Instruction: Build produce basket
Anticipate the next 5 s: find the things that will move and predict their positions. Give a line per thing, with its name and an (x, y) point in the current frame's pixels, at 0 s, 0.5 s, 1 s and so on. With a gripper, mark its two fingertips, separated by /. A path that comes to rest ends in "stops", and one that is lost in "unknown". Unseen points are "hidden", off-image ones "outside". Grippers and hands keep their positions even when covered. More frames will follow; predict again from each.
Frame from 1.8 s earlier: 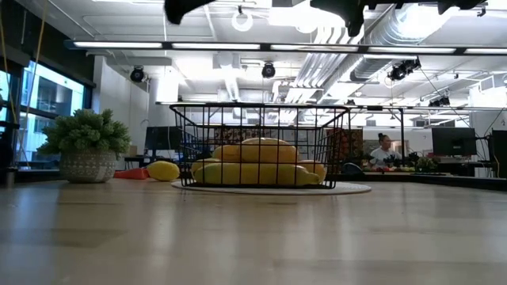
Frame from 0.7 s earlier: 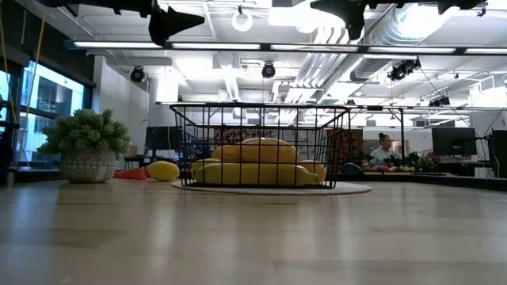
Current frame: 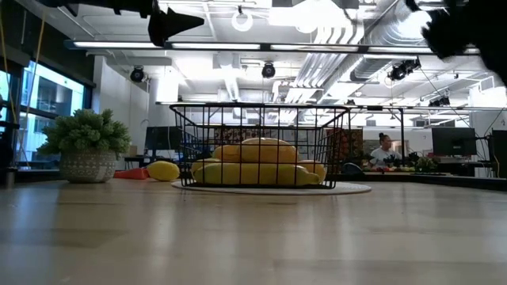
dark grape bunch: hidden hidden hidden hidden hidden hidden (438, 97) (380, 58) (322, 19) (303, 56) (287, 93)
robot's left gripper: (204, 20)/outside (204, 20)/outside (204, 20)/outside (204, 21)/outside (204, 21)/outside (203, 25)/outside (204, 24)/outside outside outside outside outside
robot's right gripper: (486, 68)/outside outside outside outside outside outside (364, 39)/(365, 47) outside outside (280, 5)/(281, 8) (274, 104)/(276, 105)

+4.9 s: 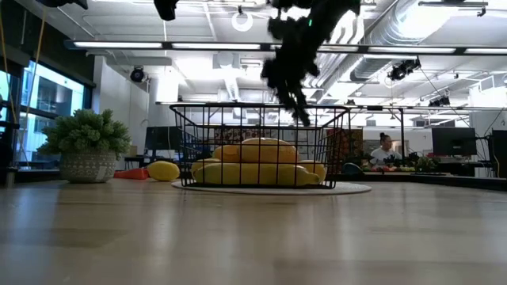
dark grape bunch: (287, 86) (286, 122) (285, 139) (284, 148) (284, 152) stops
robot's left gripper: outside outside outside outside outside outside outside outside outside outside (206, 1)/outside
robot's right gripper: (270, 84)/(271, 85) (273, 141)/(276, 141) (269, 141)/(274, 142) (270, 125)/(279, 129) (288, 50)/(292, 69) outside outside outside/(303, 0) outside/(303, 1) outside/(460, 11) outside

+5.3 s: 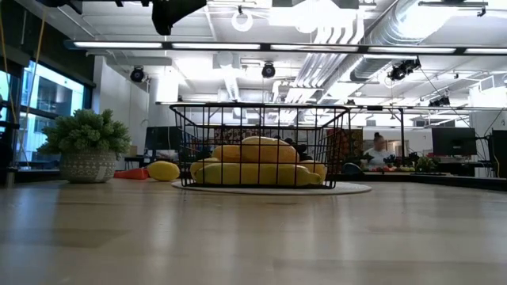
watermelon slice: hidden hidden hidden hidden hidden hidden (402, 30) (282, 13) (264, 2) (259, 22) (245, 70)
robot's left gripper: (206, 1)/outside (206, 1)/outside (206, 3)/outside (206, 3)/outside (206, 3)/outside (205, 8)/outside (206, 2)/outside outside outside stops
robot's right gripper: outside outside outside outside outside outside (386, 5)/(389, 23) outside outside outside (249, 51)/(249, 62)

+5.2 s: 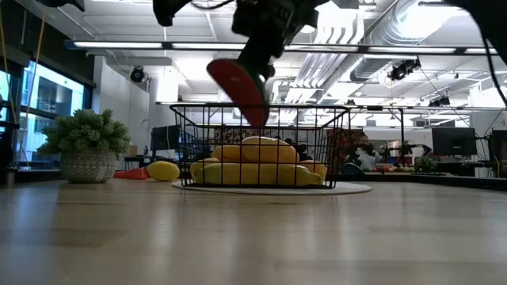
watermelon slice: (240, 89) (237, 120) (238, 122) (234, 137) (230, 152) stops
orange-yellow mango: (269, 151) (291, 150) (294, 150) stops
robot's right gripper: (242, 61)/(239, 73) (236, 94)/(235, 104) (234, 90)/(234, 105) (242, 70)/(242, 94) (287, 33)/(282, 62) outside/(291, 14) outside/(292, 26) outside/(290, 16) outside/(291, 19) outside/(291, 22) outside/(292, 25)

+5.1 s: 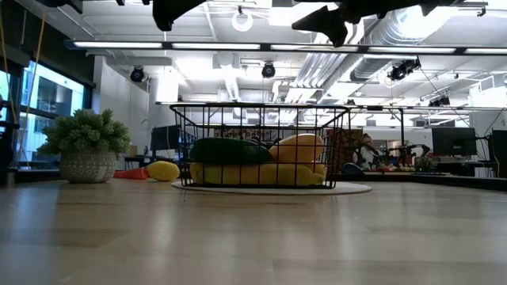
yellow lemon: (162, 171) (162, 171) (162, 171) (162, 171) (162, 171) (161, 171) (159, 171) (160, 171) (172, 139) (187, 99) (190, 35)
robot's left gripper: outside (194, 32)/(204, 14) (170, 115)/(182, 112) (177, 146)/(177, 139) (170, 158)/(164, 159) (166, 167)/(155, 171) (167, 171)/(155, 175) (165, 172)/(157, 175) (163, 172)/(159, 174) (182, 132)/(180, 134) (195, 29)/(197, 20)
robot's right gripper: outside/(292, 25) outside/(292, 25) (296, 10)/(296, 38) stops

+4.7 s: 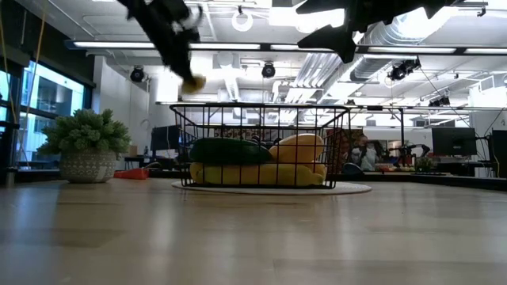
yellow lemon: (193, 83) (188, 2) (185, 1) (185, 0) (200, 18) (219, 41) (241, 79) (262, 143) stops
robot's left gripper: (193, 89)/(194, 89) (192, 7)/outside (190, 0)/outside outside outside outside (237, 75)/(240, 66) (240, 116)/(244, 110) (232, 46)/(234, 28) outside outside
robot's right gripper: (296, 15)/(298, 44) (293, 4)/(294, 33) outside/(292, 23) outside/(292, 23) outside/(292, 23) outside/(292, 23) outside/(292, 24) outside/(292, 24) outside/(292, 24) outside/(290, 14) outside/(290, 13)

